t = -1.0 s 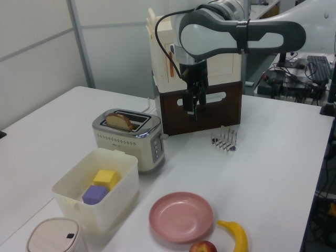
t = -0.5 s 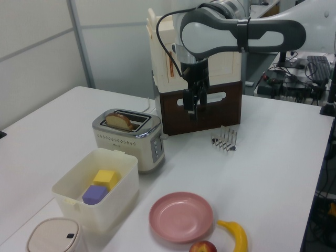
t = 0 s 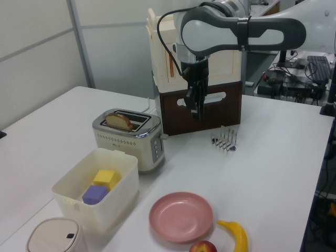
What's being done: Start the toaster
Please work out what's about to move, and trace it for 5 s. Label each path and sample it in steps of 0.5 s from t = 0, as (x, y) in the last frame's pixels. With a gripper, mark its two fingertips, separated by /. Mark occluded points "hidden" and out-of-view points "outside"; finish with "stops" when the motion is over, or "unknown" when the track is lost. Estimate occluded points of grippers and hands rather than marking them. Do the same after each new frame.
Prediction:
toaster lever: (164, 137) (164, 137) (164, 137) (164, 137) (164, 139) (164, 144) (164, 149) (164, 149) (165, 143) (165, 136) (165, 135)
slice of bread: (119, 123) (119, 123) (119, 123) (119, 123) (120, 124) (121, 128) (121, 132) (121, 132) (120, 129) (119, 124) (119, 123)
gripper: (201, 112)/(196, 118) (196, 115)/(196, 115) (181, 120)/(181, 120) (173, 127)/(173, 127) (166, 139)/(166, 139) (165, 144)/(165, 144) (166, 149)/(166, 149) (166, 148)/(166, 148) (168, 140)/(168, 141) (171, 134)/(171, 134) (180, 132)/(180, 132)

